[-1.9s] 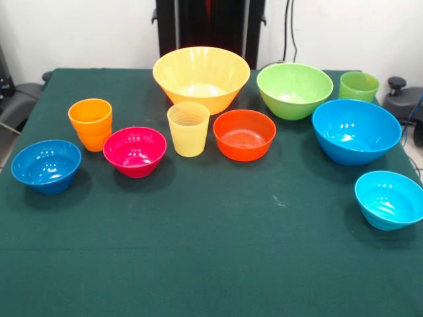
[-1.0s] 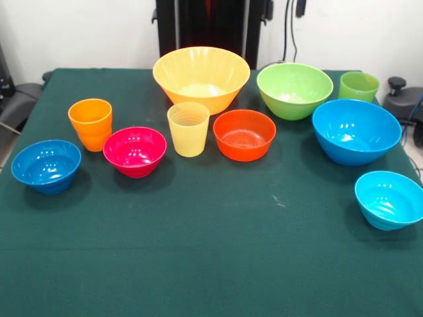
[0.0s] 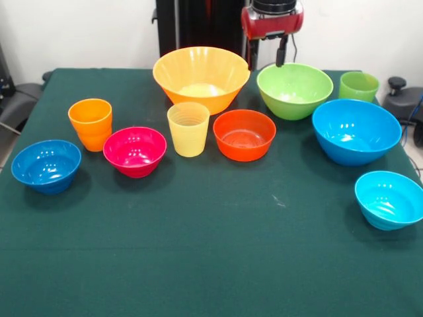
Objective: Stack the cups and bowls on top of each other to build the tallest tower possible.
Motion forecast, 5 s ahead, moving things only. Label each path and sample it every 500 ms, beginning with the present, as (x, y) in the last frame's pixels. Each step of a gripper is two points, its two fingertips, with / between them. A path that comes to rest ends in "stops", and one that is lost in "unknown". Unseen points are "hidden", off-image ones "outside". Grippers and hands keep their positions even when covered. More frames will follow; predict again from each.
gripper: (278, 66)/(258, 69) (277, 67)/(258, 71) (276, 69)/(257, 73) (276, 73)/(257, 77) (277, 76)/(258, 80) (278, 76)/(260, 81) (281, 80)/(263, 84) (282, 95)/(266, 100) (281, 98)/(264, 103) (276, 102)/(260, 107) (274, 106)/(258, 111)

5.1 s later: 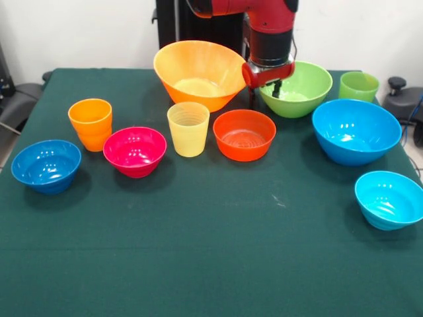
light green bowl: (294, 89) (294, 89) (295, 90) (297, 90) (306, 79) (319, 30) (323, 31) (304, 65) (293, 81) (300, 84) (297, 93)
gripper: (274, 106)/(258, 111) (274, 106)/(258, 111) (273, 106)/(261, 110) (272, 107)/(263, 110) (276, 90)/(276, 90) (285, 33)/(285, 33) (291, 24)/(291, 24) (269, 70)/(269, 70) (256, 90)/(256, 90) (267, 93)/(267, 93) (265, 98)/(265, 98)

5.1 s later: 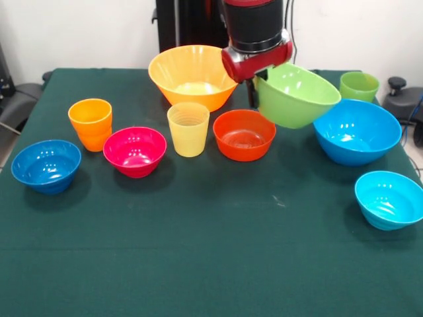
light green bowl: (296, 94) (284, 105) (267, 110) (256, 113) (257, 113) (269, 114) (270, 114) (266, 118) (265, 122) (264, 122) (261, 123)
red-orange bowl: (245, 135) (245, 135) (245, 135) (245, 135) (246, 134) (257, 131) (258, 131) (256, 135) (258, 142) stops
gripper: (262, 104)/(262, 104) (250, 116)/(250, 116) (234, 123)/(234, 123) (224, 124)/(224, 124) (229, 126)/(229, 126) (243, 129)/(243, 129) (244, 131)/(244, 131) (237, 133)/(237, 133) (232, 137)/(232, 137) (235, 137)/(235, 137) (248, 131)/(229, 142)

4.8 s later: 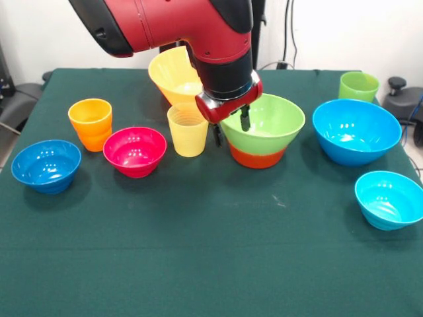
gripper: (241, 134)/(232, 140) (249, 130)/(230, 142) (265, 112)/(244, 125) (284, 75)/(260, 87) (258, 69)/(232, 80) (191, 77)/(165, 87) (196, 82)/(170, 93) (205, 81)/(180, 92) (210, 80)/(185, 92) (215, 87)/(191, 100) (207, 98)/(187, 114)

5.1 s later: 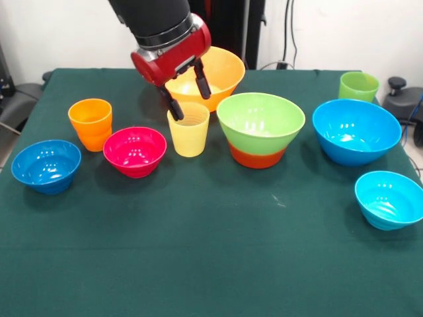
gripper: (207, 98)/(187, 114) (209, 98)/(190, 114) (207, 59)/(187, 74) (211, 14)/(191, 27) (207, 12)/(186, 25) (198, 14)/(176, 26) (171, 43)/(148, 55) (161, 74)/(139, 87) (176, 105)/(156, 118) (176, 106)/(156, 120) (161, 95)/(139, 108)

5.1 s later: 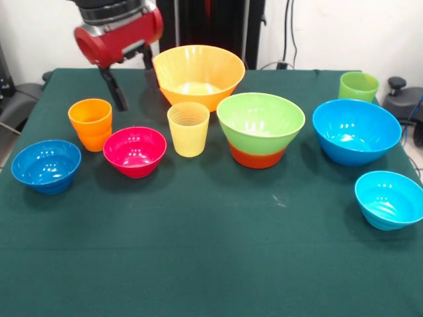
gripper: (154, 91)/(132, 105) (145, 90)/(123, 104) (209, 113)/(192, 129) (336, 118)/(324, 139) (354, 94)/(339, 117) (309, 112)/(286, 136) (265, 134)/(241, 159) (189, 144)/(170, 172) (162, 152)/(145, 181) (163, 151)/(148, 180) (137, 157)/(122, 185)

